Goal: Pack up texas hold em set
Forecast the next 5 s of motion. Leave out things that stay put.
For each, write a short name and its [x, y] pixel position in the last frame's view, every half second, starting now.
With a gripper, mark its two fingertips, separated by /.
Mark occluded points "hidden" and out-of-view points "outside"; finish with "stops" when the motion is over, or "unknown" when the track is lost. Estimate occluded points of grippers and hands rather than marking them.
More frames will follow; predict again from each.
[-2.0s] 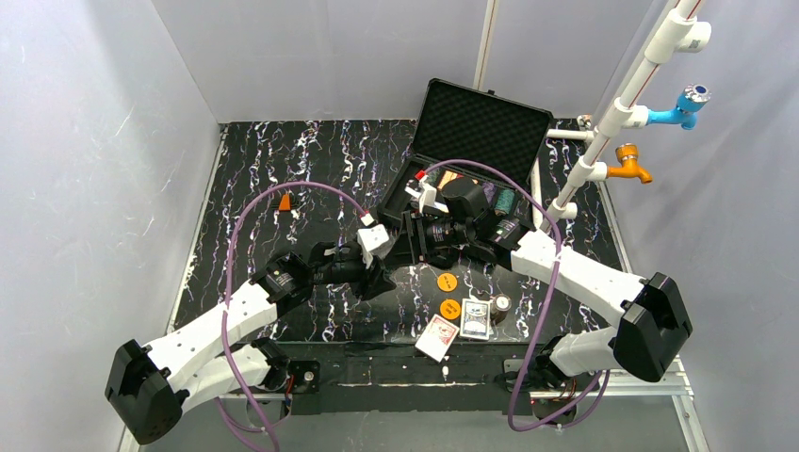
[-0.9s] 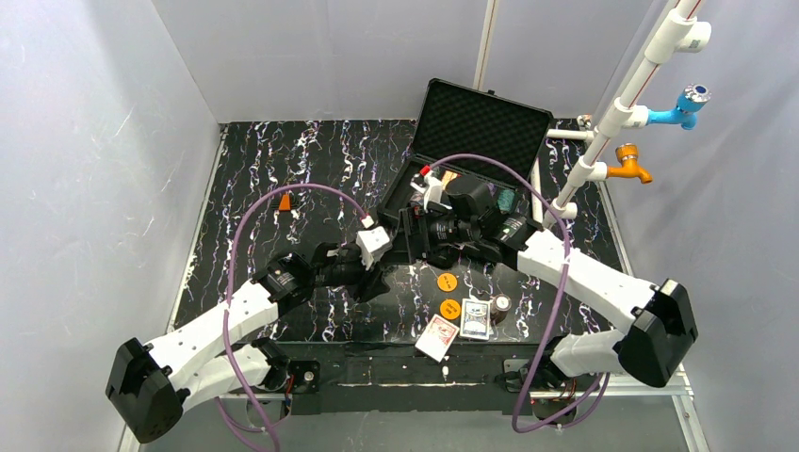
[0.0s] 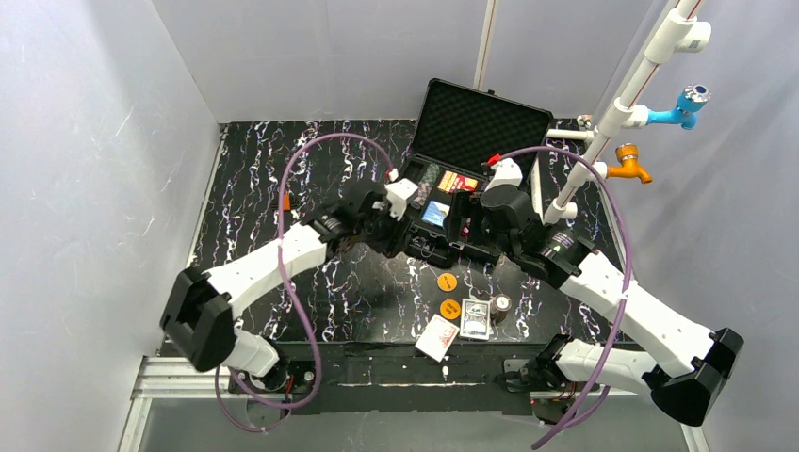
left gripper: [399, 252]/[399, 237] [415, 204]/[411, 194] [411, 177]/[403, 172] [411, 173]/[402, 168] [410, 170]/[401, 165] [411, 172]/[402, 167] [413, 167]/[400, 163] [411, 167]/[396, 161] [402, 171]/[389, 164] [401, 176]/[390, 169] [404, 180]/[393, 174]
right gripper: [457, 251]/[447, 232] [470, 249]/[458, 231] [481, 253]/[468, 237] [480, 255]/[466, 240] [482, 260]/[466, 250] [483, 262]/[467, 256] stops

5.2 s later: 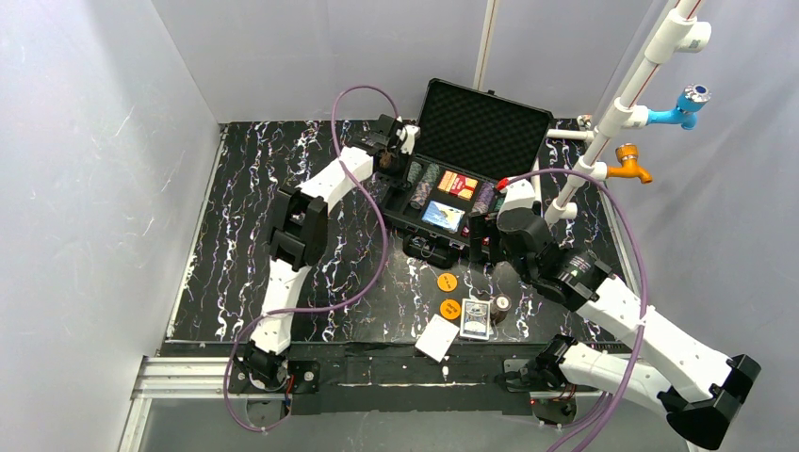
left gripper: [404, 182]/[395, 176] [398, 164]/[384, 157] [377, 193]/[361, 186] [356, 222]/[338, 215] [335, 250]/[315, 244] [331, 254]/[311, 249] stops
right gripper: [488, 265]/[471, 261] [486, 265]/[469, 261] [482, 265]/[464, 262] [478, 265]/[459, 263] [474, 265]/[454, 263] [471, 269]/[451, 267] [466, 277]/[447, 278] [459, 287]/[441, 289] [455, 289]/[436, 290] stops

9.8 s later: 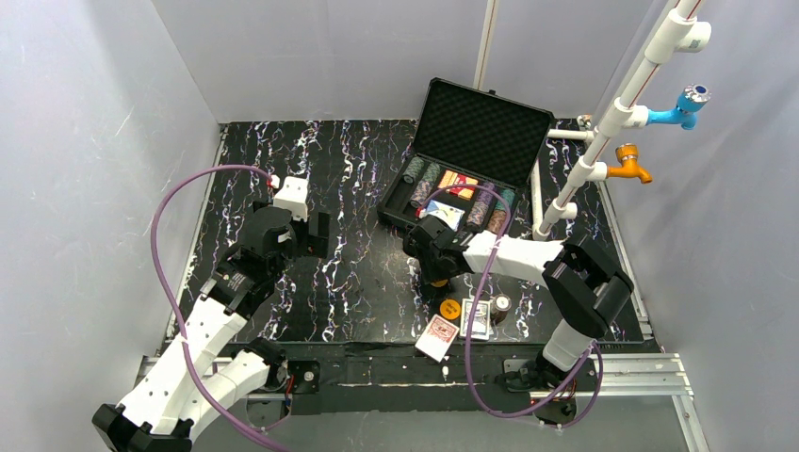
orange blind button: [438, 280] [435, 284] [432, 283] [425, 269] [414, 245] [431, 207] [454, 183] stops
right gripper: [447, 278]/[429, 282] [443, 282]/[426, 285] [440, 280]/[423, 283] [434, 267]/[415, 271] [422, 244]/[405, 248] [439, 205]/[422, 208] [463, 181]/[444, 180] [467, 184]/[449, 181] [465, 184]/[448, 181] [465, 184]/[446, 180] [467, 183]/[439, 175]

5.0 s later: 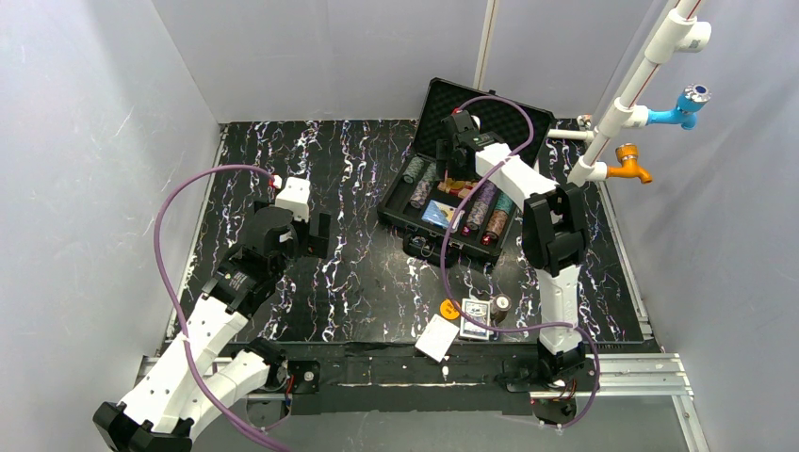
brown poker chip stack: [499, 308] [499, 308] [499, 308] [499, 308] [499, 308] [499, 308] [499, 310] [499, 312] [490, 298] [468, 279] [437, 262]
left gripper: [326, 257]/[306, 253] [326, 257]/[306, 253] [334, 267]/[316, 260] [350, 282]/[334, 272] [355, 289]/[340, 279] [350, 287]/[335, 277] [350, 287]/[335, 277] [350, 287]/[335, 277] [350, 287]/[335, 277] [348, 288]/[333, 278] [349, 295]/[342, 276]
right gripper: [468, 184]/[439, 176] [460, 173]/[431, 165] [463, 215]/[440, 207] [476, 254]/[454, 247] [503, 284]/[478, 275] [515, 308]/[489, 299] [511, 311]/[490, 305] [508, 311]/[491, 307] [501, 294]/[483, 291] [479, 276]/[464, 273] [448, 264]/[438, 255]

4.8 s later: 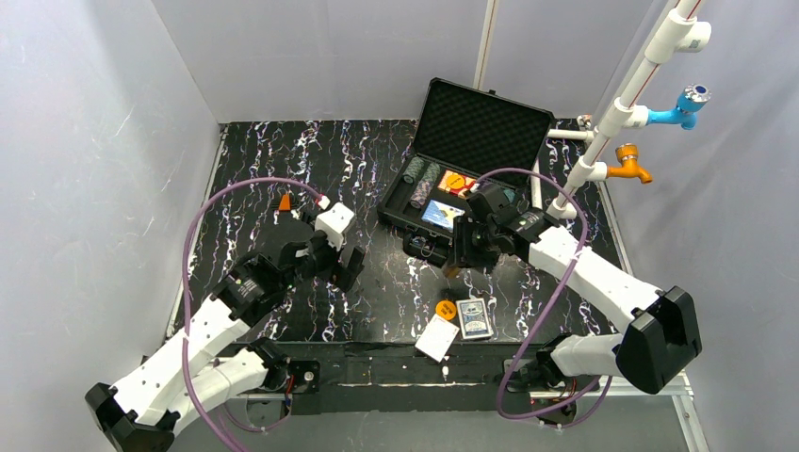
brown poker chip stack: [452, 267] [417, 256] [404, 258] [392, 264] [381, 277] [375, 275] [372, 277] [370, 276] [372, 263] hidden hidden
left gripper: [347, 291]/[332, 281] [351, 299]/[355, 270] [366, 296]/[361, 263] [378, 293]/[366, 258] [379, 293]/[370, 261] [381, 290]/[372, 265] [380, 291]/[372, 268] [376, 289]/[370, 267] [375, 276]/[369, 256] [377, 262]/[374, 245] [373, 246]/[369, 233]
right gripper: [463, 267]/[451, 261] [430, 260]/[422, 247] [417, 261]/[410, 247] [405, 267]/[398, 253] [392, 278]/[386, 265] [385, 279]/[380, 265] [386, 277]/[376, 266] [402, 268]/[384, 261] [423, 261]/[408, 245] [438, 264]/[424, 250] [447, 264]/[433, 249]

